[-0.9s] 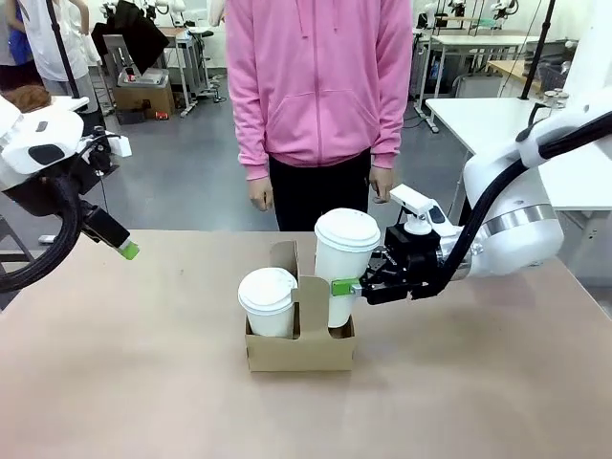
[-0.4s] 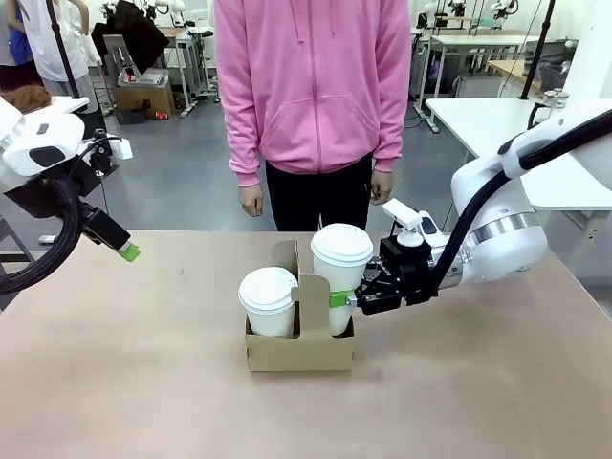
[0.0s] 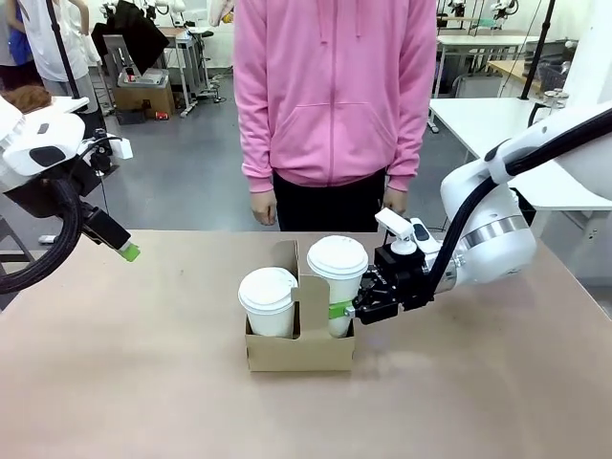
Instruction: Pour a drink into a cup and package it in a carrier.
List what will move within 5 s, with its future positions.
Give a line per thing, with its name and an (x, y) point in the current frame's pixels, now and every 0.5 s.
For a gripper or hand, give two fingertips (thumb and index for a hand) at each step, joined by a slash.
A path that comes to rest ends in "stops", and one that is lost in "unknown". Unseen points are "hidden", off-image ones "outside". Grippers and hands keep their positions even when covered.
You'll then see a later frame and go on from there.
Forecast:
white lidded paper cup: (335, 290) (334, 300) (333, 304) (332, 307) (333, 308) (333, 308) (333, 308) (333, 308) (333, 308) (335, 305) (355, 264)
white lidded paper cup: (271, 312) (272, 311) (274, 309) (274, 309) (274, 310) (274, 310) (274, 310) (274, 310) (274, 310) (275, 306) (299, 265)
brown cardboard cup carrier: (299, 320) (300, 320) (302, 319) (302, 318) (302, 319) (302, 319) (302, 319) (302, 319) (302, 319) (304, 317) (325, 278)
hand on the left: (273, 222)/(267, 225) (278, 230)/(271, 233) (264, 236)/(257, 241) (261, 238)/(254, 243) (271, 237)/(264, 242) (284, 234)/(277, 239) (284, 231)/(277, 235) (291, 220)/(284, 225) (305, 213)/(296, 222) (316, 247)/(299, 264) (337, 222)/(328, 231)
hand on the right: (384, 213)/(387, 221) (391, 219)/(392, 225) (383, 219)/(385, 226) (384, 223)/(387, 229) (387, 226)/(390, 231) (399, 229)/(403, 232) (400, 229)/(405, 233) (400, 229)/(404, 233) (398, 226)/(401, 230) (388, 210)/(386, 215) (376, 189)/(374, 195)
robot's right gripper: (312, 284)/(326, 309) (311, 299)/(328, 323) (315, 291)/(335, 321) (335, 279)/(355, 309) (379, 255)/(394, 284) (482, 227)/(480, 246) (514, 237)/(508, 253) stops

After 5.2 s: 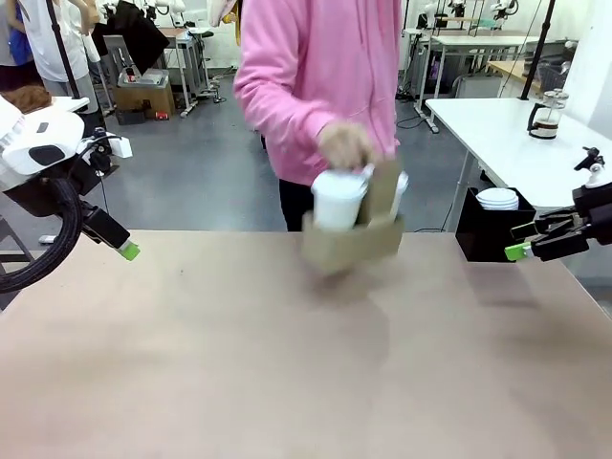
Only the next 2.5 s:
white lidded paper cup: (381, 206) (465, 133) (523, 110) (548, 118) (553, 120) (553, 120)
white lidded paper cup: (336, 209) (472, 138) (556, 115) (576, 118) hidden hidden
brown cardboard cup carrier: (355, 222) (465, 148) (536, 123) (558, 125) stops
hand on the left: (371, 161)/(361, 168) (488, 96)/(481, 103) (560, 80)/(561, 85) (582, 90)/(590, 91) (547, 124)/(544, 130) (474, 171)/(472, 177)

